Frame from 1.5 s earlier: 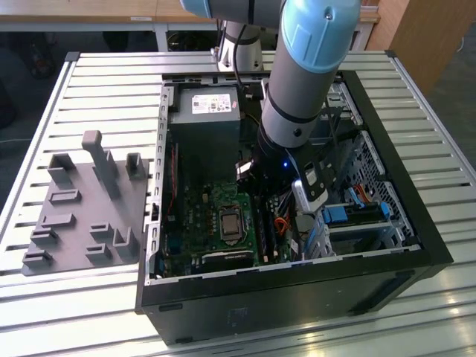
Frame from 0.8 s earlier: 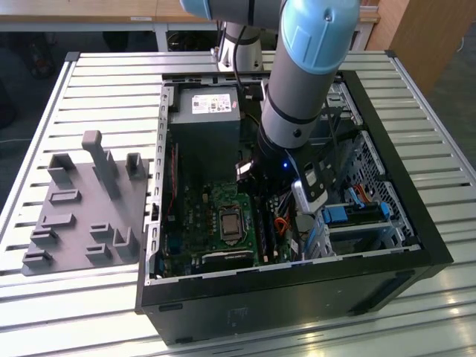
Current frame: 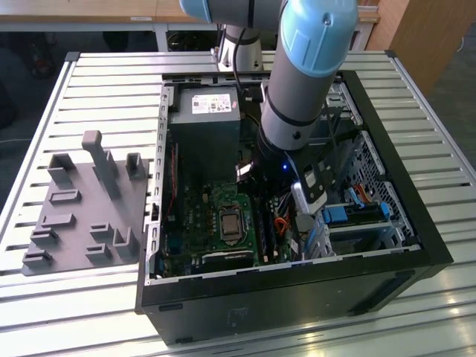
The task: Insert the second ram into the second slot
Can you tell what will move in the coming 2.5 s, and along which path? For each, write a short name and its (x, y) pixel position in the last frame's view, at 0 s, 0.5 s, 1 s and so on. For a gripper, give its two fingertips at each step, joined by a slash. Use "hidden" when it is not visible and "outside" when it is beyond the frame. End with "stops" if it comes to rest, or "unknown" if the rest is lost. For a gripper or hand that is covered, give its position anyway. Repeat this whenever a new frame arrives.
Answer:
black robot gripper: (260, 213)/(263, 212) (260, 213)/(263, 212) (260, 213)/(263, 213) (260, 209)/(264, 209) (261, 205)/(264, 204) (261, 203)/(265, 202)

